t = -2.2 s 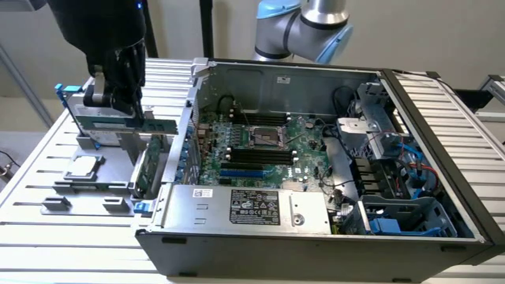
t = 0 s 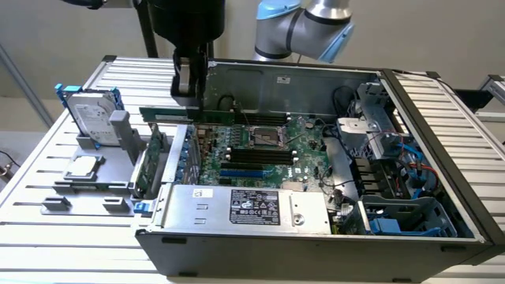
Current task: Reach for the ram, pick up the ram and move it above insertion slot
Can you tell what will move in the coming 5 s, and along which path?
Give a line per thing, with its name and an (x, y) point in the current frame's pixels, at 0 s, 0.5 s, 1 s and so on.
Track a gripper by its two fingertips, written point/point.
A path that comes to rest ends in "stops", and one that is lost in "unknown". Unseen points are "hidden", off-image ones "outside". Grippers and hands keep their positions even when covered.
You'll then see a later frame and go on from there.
green RAM stick: (187, 116) (198, 114) (208, 111) (219, 109) (229, 107) (239, 104) (246, 102) (253, 101) (258, 99) stops
gripper: (197, 115)/(197, 117) (208, 113)/(208, 114) (219, 110)/(219, 111) (229, 108)/(229, 109) (239, 106)/(239, 107) (247, 104)/(247, 105) (255, 102)/(255, 103) (262, 100)/(262, 101) (266, 98)/(266, 100) (269, 98)/(269, 99) (271, 97)/(271, 98)

